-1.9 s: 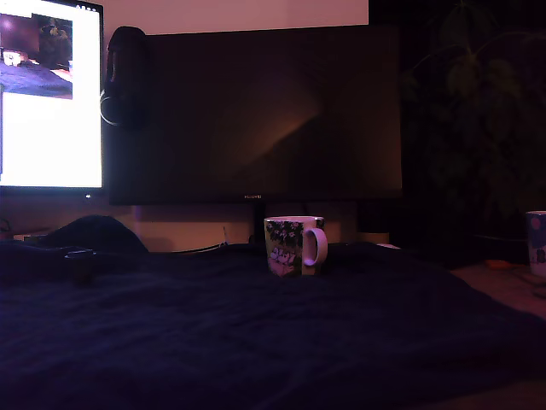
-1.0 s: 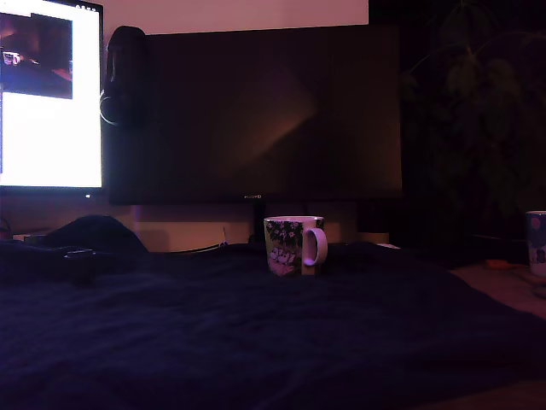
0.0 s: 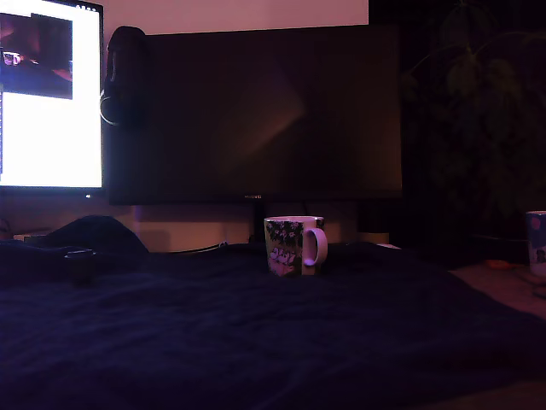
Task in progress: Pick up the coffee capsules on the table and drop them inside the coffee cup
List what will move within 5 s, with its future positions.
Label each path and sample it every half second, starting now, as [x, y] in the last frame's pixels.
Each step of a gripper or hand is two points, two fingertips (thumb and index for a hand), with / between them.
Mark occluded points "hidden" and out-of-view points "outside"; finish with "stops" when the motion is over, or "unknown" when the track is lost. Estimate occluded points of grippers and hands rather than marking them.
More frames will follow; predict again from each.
black coffee capsule: [80, 266] [80, 266] [80, 266] [80, 266] [80, 266] [80, 266] [80, 266] [80, 266] [80, 266] [80, 266] [97, 251]
gripper: outside outside outside outside outside/[8, 197] outside/[48, 218] [45, 258]/[89, 252] [63, 264]/[104, 259] [64, 277]/[102, 274] [75, 274]/[90, 273] [111, 258]/[123, 257]

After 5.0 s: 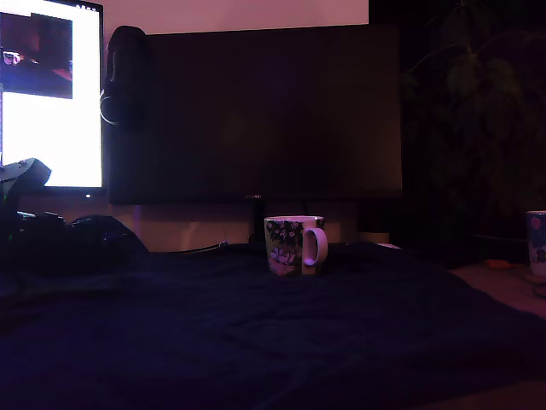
black coffee capsule: [97, 251] [146, 208] [195, 164] [224, 148] [253, 131] [271, 151] [281, 176] [282, 190] [282, 197] hidden hidden
gripper: [111, 258]/[123, 257] [154, 202]/[165, 200] [200, 172]/[211, 170] [229, 163]/[240, 160] [264, 135]/[275, 131] [276, 143]/[287, 139] [293, 185]/[304, 182] [290, 201]/[301, 198] [284, 209]/[299, 206] [283, 210]/[299, 206] [290, 208]/[290, 208]

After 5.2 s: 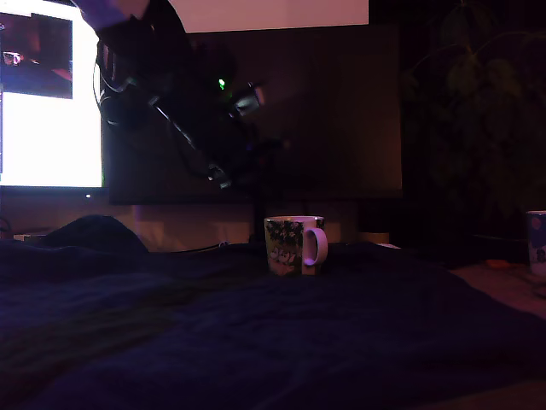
human hand: outside outside [431, 290]/[431, 313] [288, 295]/[295, 314] outside outside outside outside outside outside outside
gripper: [283, 206]/[283, 206] [235, 159]/[235, 158] [215, 155]/[215, 155] [152, 166]/[153, 166] [142, 157]/[142, 157] [155, 128]/[155, 128] [173, 159]/[173, 159] [216, 190]/[216, 190] [207, 150]/[207, 150] [210, 140]/[210, 140] [207, 177]/[223, 168]

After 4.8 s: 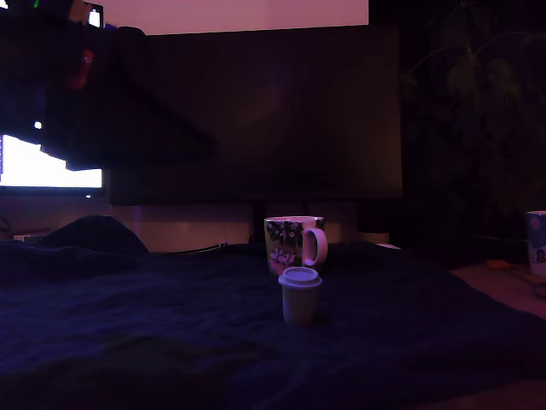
white coffee capsule: [300, 295] [300, 295] [300, 295] [300, 294] [299, 294] [298, 293] [296, 281] [282, 242] [252, 199] [242, 176] [253, 168]
gripper: [208, 148]/[213, 144] [218, 198]/[251, 188] [235, 237]/[271, 235] [270, 258]/[309, 259] [289, 286]/[329, 290] [291, 307]/[328, 312] [300, 306]/[318, 309] [302, 274]/[321, 276] [238, 206]/[254, 205] [247, 193]/[263, 191] [258, 186]/[273, 184]

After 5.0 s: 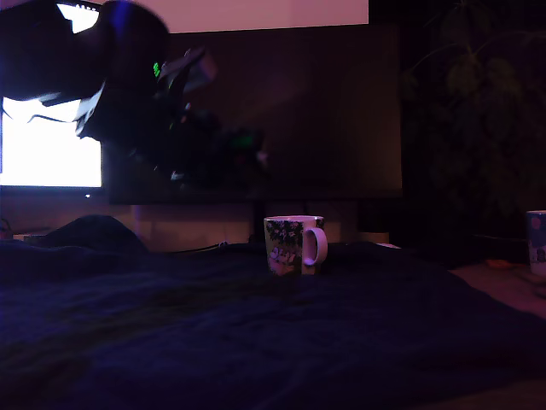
white coffee capsule: [253, 168] [260, 143] [275, 156] [284, 172] [287, 191] hidden hidden hidden hidden hidden hidden
gripper: [258, 186]/[273, 184] [265, 156]/[280, 153] [278, 155]/[292, 151] [289, 179]/[303, 175] [287, 207]/[301, 204] [286, 207]/[300, 204] [282, 208]/[302, 204] [292, 206]/[293, 206] [281, 193]/[281, 193] [257, 133]/[257, 133] [208, 155]/[208, 155]

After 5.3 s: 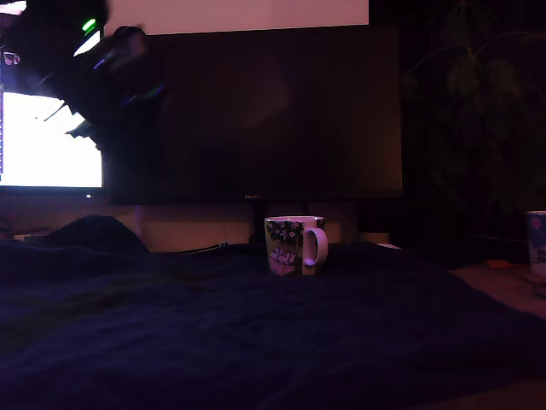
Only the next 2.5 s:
gripper: [171, 173]/[171, 173] [101, 209]/[101, 209] [22, 224]/[22, 224] outside outside outside

